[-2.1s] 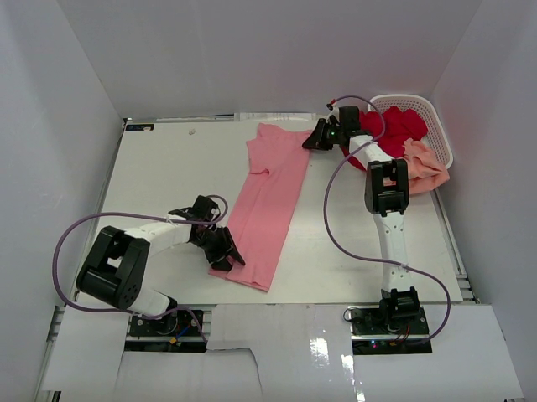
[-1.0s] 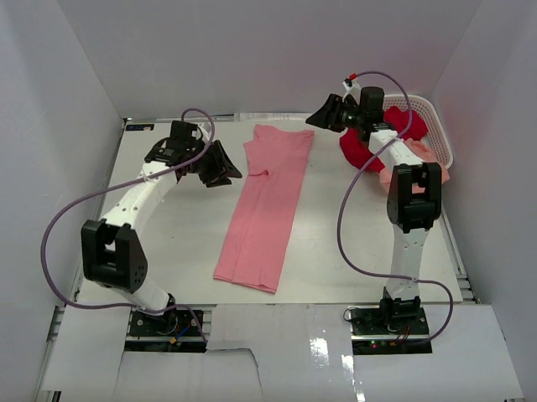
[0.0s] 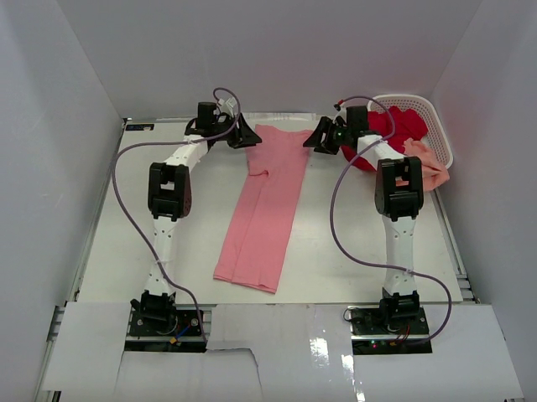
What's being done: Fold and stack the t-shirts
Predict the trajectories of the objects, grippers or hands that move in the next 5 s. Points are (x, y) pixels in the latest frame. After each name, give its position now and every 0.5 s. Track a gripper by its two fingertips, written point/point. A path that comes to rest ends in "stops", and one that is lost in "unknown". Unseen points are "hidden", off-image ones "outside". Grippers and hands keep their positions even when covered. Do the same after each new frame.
pink t-shirt: (265, 206) (265, 206) (259, 202) (254, 199) stops
robot's left gripper: (256, 144)/(262, 141) (260, 151)/(265, 148) (242, 148)/(247, 144) (230, 146)/(235, 141) (223, 127)/(228, 121) (217, 216)/(226, 208) (211, 255)/(221, 247) (205, 268)/(215, 258) (204, 269)/(214, 259) (206, 273)/(216, 263) (214, 270)/(220, 264)
robot's right gripper: (304, 145)/(314, 150) (301, 148)/(310, 153) (292, 143)/(299, 148) (285, 142)/(293, 147) (289, 160)/(298, 164) (282, 251)/(293, 253) (271, 273)/(282, 277) (273, 269)/(282, 275) (272, 271)/(275, 273) stops

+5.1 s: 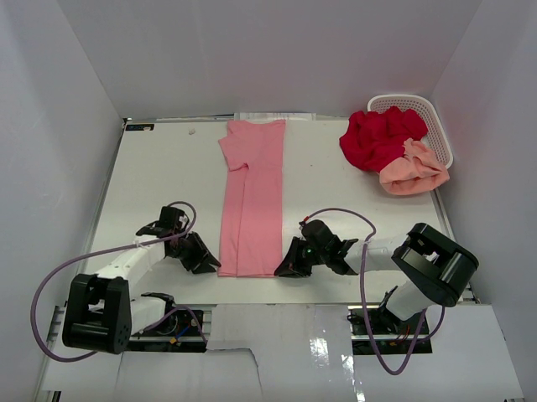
pink t-shirt: (253, 198) (253, 198) (253, 197) (253, 194) (253, 186) (253, 179) (253, 173) (253, 169) (253, 168) stops
robot's left gripper: (216, 270)/(220, 265) (218, 275)/(227, 267) (226, 272)/(226, 272) (223, 257)/(223, 257) (225, 239)/(225, 239) (227, 212)/(227, 212) (230, 189)/(230, 189) (233, 169)/(233, 169) (234, 170)/(234, 170) (232, 165)/(232, 165) (232, 163)/(232, 163)
robot's right gripper: (275, 273)/(275, 273) (275, 273)/(275, 273) (275, 272)/(275, 272) (272, 264)/(272, 264) (273, 242)/(273, 242) (274, 219)/(274, 219) (274, 199)/(274, 199) (273, 179)/(273, 179) (276, 172)/(276, 172) (276, 166)/(276, 166) (274, 163)/(274, 163)

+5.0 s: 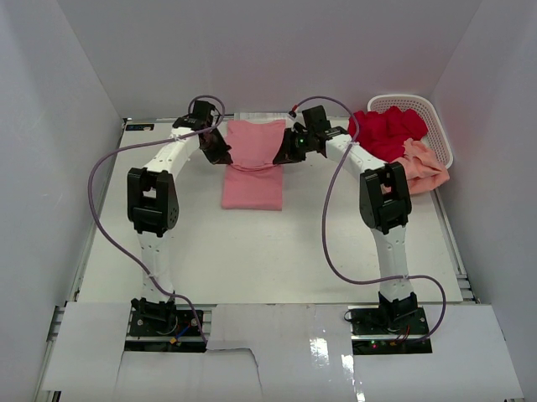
robot's left gripper: (232, 162)/(232, 162) (233, 166)/(233, 166) (230, 162)/(241, 154) (224, 158)/(234, 152) (255, 201)/(255, 201) (260, 199)/(260, 199) (261, 203)/(261, 203) (259, 203)/(263, 201) (228, 193)/(237, 183) (222, 211)/(231, 200) (224, 209)/(232, 197)
robot's right gripper: (274, 163)/(274, 163) (276, 167)/(276, 167) (273, 161)/(281, 162) (271, 164)/(276, 165) (253, 171)/(253, 171) (249, 173)/(249, 173) (250, 158)/(250, 158) (260, 154)/(265, 156) (277, 200)/(287, 205) (278, 207)/(287, 215) (273, 200)/(278, 205)

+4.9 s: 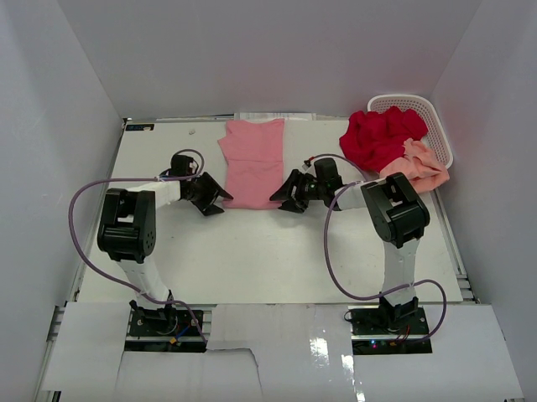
pink t-shirt: (253, 164) (253, 164) (253, 164) (257, 191) (274, 218) (275, 229) (274, 219) (274, 208) (274, 201) (274, 198) (274, 196)
robot's left gripper: (223, 210)/(232, 198) (226, 206)/(231, 199) (229, 204)/(229, 204) (237, 235)/(237, 235) (241, 264)/(241, 264) (242, 276)/(242, 276) (248, 250)/(248, 250) (244, 225)/(244, 225) (246, 194)/(246, 194) (249, 181)/(249, 181) (253, 168)/(253, 168)
robot's right gripper: (271, 199)/(279, 207) (276, 202)/(277, 204) (278, 203)/(278, 203) (292, 230)/(292, 230) (307, 269)/(307, 269) (312, 282)/(312, 282) (307, 256)/(307, 256) (305, 225)/(305, 225) (303, 207)/(303, 207) (302, 193)/(302, 193) (304, 184)/(304, 184)

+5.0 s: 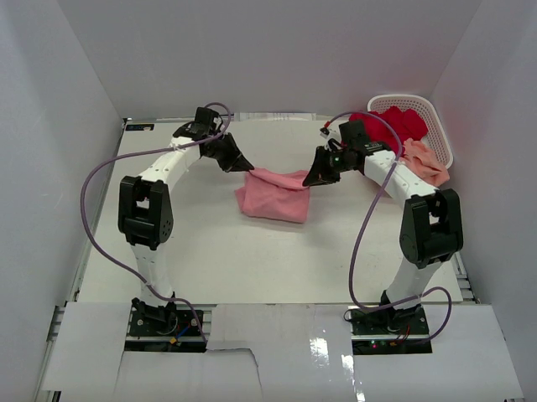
robot's left gripper: (252, 168)/(252, 168) (253, 166)/(253, 166) (253, 161)/(253, 161) (246, 157)/(258, 146) (265, 175)/(266, 174) (279, 190)/(279, 190) (284, 196)/(284, 196) (279, 218)/(279, 218) (281, 179)/(281, 179) (274, 178)/(275, 178) (275, 192)/(275, 192)
robot's right gripper: (304, 185)/(304, 185) (303, 177)/(303, 177) (301, 172)/(301, 172) (299, 161)/(307, 163) (290, 163)/(290, 163) (276, 167)/(276, 167) (276, 173)/(276, 173) (276, 173)/(276, 173) (277, 173)/(277, 173) (283, 187)/(283, 187) (280, 207)/(280, 207)

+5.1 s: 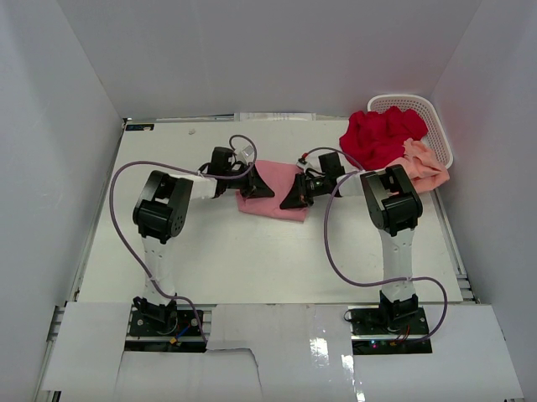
pink t-shirt: (275, 190) (275, 190) (275, 190) (275, 190) (275, 190) (275, 190) (276, 191) (271, 189) (219, 158) (184, 141) (169, 139)
robot's left gripper: (274, 194)/(274, 194) (272, 197)/(272, 197) (247, 156)/(266, 150) (224, 188)/(244, 180) (235, 190)/(253, 184) (245, 188)/(260, 182) (254, 190)/(260, 187) (251, 187)/(251, 187) (178, 155)/(178, 155) (163, 145)/(163, 145) (143, 145)/(143, 145)
robot's right gripper: (280, 207)/(280, 207) (281, 207)/(281, 207) (282, 198)/(282, 198) (280, 180)/(285, 182) (284, 166)/(288, 167) (286, 175)/(291, 176) (288, 177)/(293, 178) (289, 179)/(295, 179) (292, 184)/(297, 184) (292, 189)/(297, 189) (292, 194)/(297, 195)

